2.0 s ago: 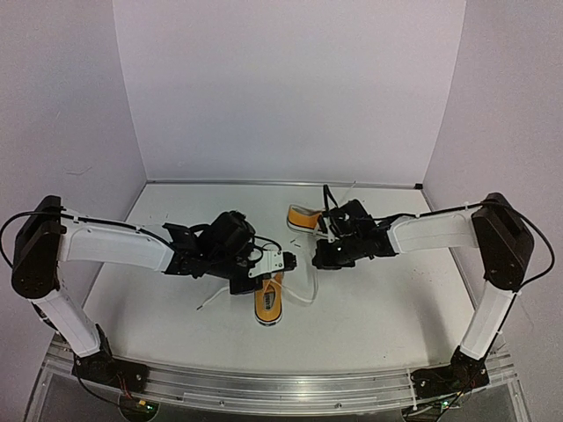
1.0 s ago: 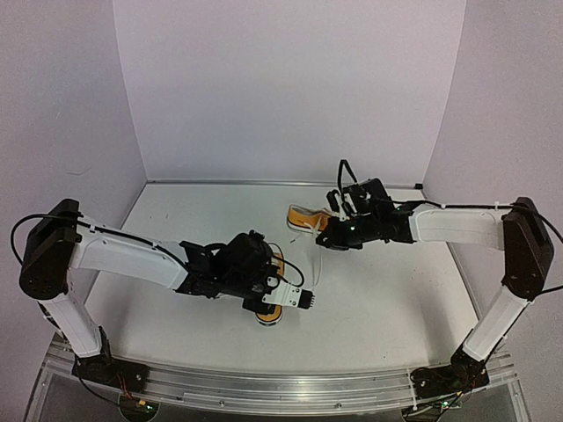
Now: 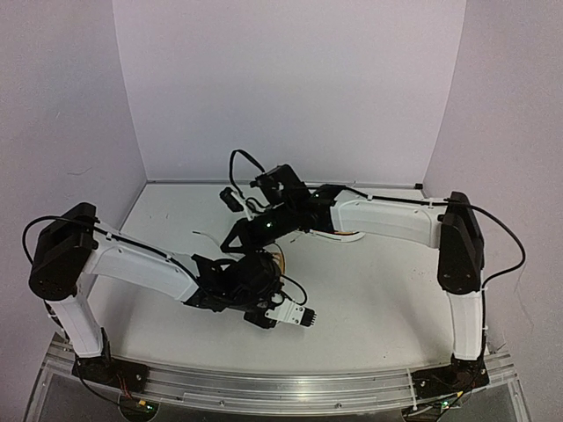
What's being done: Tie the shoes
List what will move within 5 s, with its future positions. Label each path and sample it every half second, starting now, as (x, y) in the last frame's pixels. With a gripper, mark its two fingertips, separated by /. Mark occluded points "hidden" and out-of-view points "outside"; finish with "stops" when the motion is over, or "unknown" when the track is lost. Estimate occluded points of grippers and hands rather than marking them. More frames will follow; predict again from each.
white shoelace: (243, 266) hidden (241, 285) (248, 283) (248, 281) (247, 280) stops
left gripper: (257, 318)/(260, 317) (259, 319)/(262, 318) (262, 307)/(265, 305) (283, 276)/(287, 273) (284, 272)/(287, 269) (273, 266)/(275, 264) (261, 263)/(264, 260) (259, 264)/(262, 262) (226, 270)/(233, 265) (211, 283)/(219, 278) (205, 294)/(211, 291)
right gripper: (221, 247)/(223, 251) (208, 263)/(214, 268) (264, 199)/(266, 205) (293, 224)/(294, 228) (297, 243)/(299, 247) (297, 251)/(299, 254) (295, 253)/(297, 256) (294, 253)/(296, 257) (294, 254)/(296, 258) stops

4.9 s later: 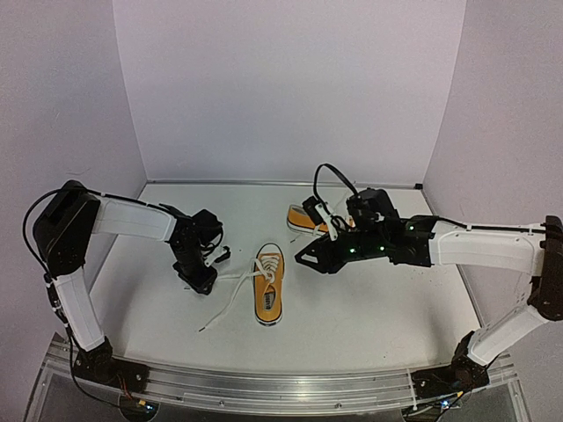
white shoelace: (243, 281) (247, 285) (251, 287) (254, 286) stops
left gripper: (204, 295)/(212, 291) (232, 292)/(235, 290) (264, 287)/(266, 284) (280, 287)/(283, 284) (298, 273)/(299, 270) (275, 256)/(277, 253) (261, 256)/(264, 253) (258, 262)/(261, 259) (259, 264)/(262, 260) stops
right gripper: (295, 256)/(296, 261) (298, 258)/(300, 262) (294, 264)/(295, 268) (288, 269)/(289, 273) (301, 266)/(301, 270) (295, 269)/(297, 274) (287, 271)/(288, 275) (287, 276)/(288, 280) (289, 279)/(290, 284) (285, 277)/(287, 282) (284, 278)/(286, 280)

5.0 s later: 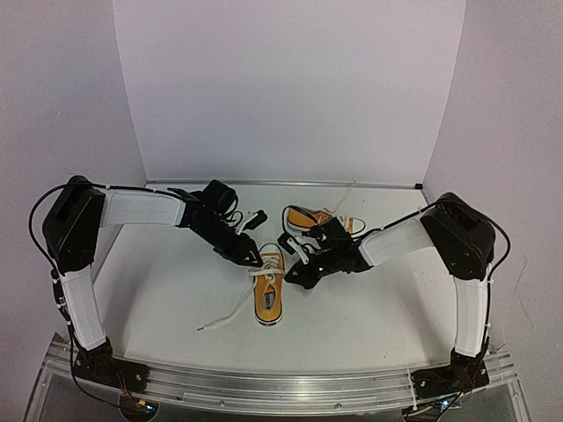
left gripper: (260, 267)/(263, 263) (261, 261)/(264, 258) (262, 256)/(264, 253) (260, 252)/(263, 249) (257, 252)/(261, 248) (259, 264)/(262, 259) (263, 281)/(265, 273) (265, 291)/(267, 283) (253, 285)/(254, 277) (245, 293)/(246, 289) (255, 318)/(258, 314)
right gripper: (284, 278)/(286, 280) (293, 292)/(294, 295) (302, 302)/(304, 305) (308, 303)/(310, 306) (300, 300)/(302, 304) (290, 297)/(291, 301) (278, 293)/(280, 297) (270, 290)/(272, 295) (287, 289)/(289, 294) (296, 285)/(298, 290) (304, 287)/(305, 290)

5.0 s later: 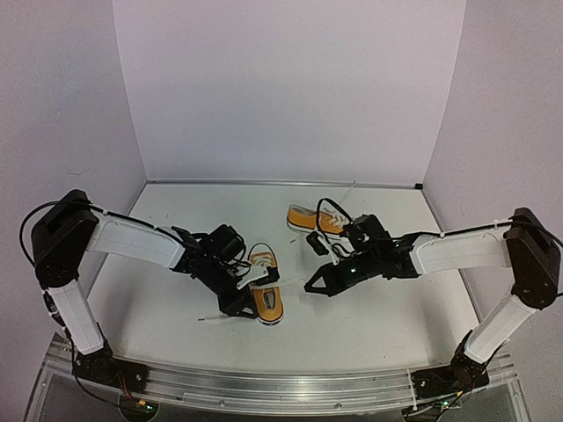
left gripper: (255, 318)/(258, 314) (254, 304)/(256, 299) (257, 296)/(260, 293) (258, 291)/(261, 289) (259, 289)/(262, 286) stops
right gripper: (304, 287)/(305, 290) (309, 293)/(311, 296) (311, 293)/(313, 297) (312, 296)/(314, 299) (293, 267)/(295, 272) (276, 257)/(279, 262) (266, 263)/(269, 268) (261, 267)/(263, 271) (260, 267)/(263, 272) (265, 265)/(267, 272) (267, 265)/(268, 272)

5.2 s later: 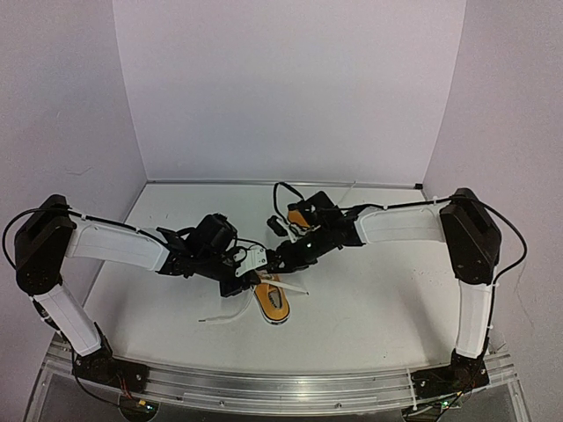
left gripper: (259, 284)/(261, 281) (259, 284)/(261, 281) (259, 283)/(262, 280) (265, 277)/(267, 275) (268, 275)/(270, 272) stops
right gripper: (267, 266)/(268, 273) (262, 268)/(265, 274) (266, 266)/(267, 271) (268, 266)/(269, 269) (270, 267)/(271, 270) (271, 268)/(272, 271) (273, 266)/(274, 268) (272, 267)/(273, 271) (268, 271)/(269, 274) (285, 244)/(286, 248) (283, 266)/(284, 270)

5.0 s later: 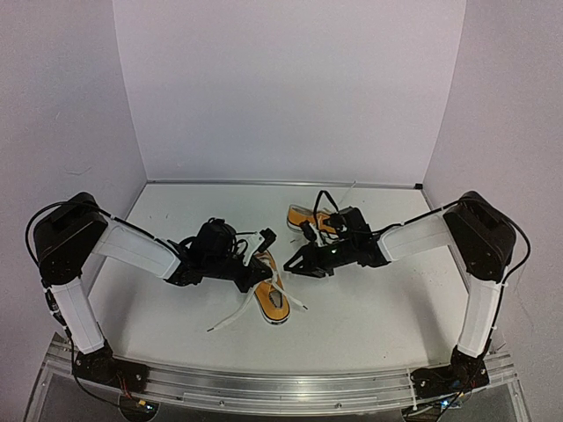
left gripper: (271, 276)/(273, 273) (271, 276)/(272, 273) (269, 277)/(271, 273) (271, 277)/(272, 274) (271, 275)/(269, 268) (265, 271)/(265, 265) (264, 271)/(265, 267) (256, 265)/(258, 262) (254, 266)/(256, 264) (262, 277)/(264, 275) (268, 281)/(270, 279)
right gripper: (283, 266)/(285, 270) (275, 267)/(276, 270) (271, 268)/(273, 272) (272, 270)/(274, 274) (272, 271)/(274, 274) (272, 271)/(274, 274) (272, 271)/(274, 275) (275, 274)/(276, 277) (281, 271)/(281, 274) (269, 265)/(269, 268) (258, 266)/(259, 270)

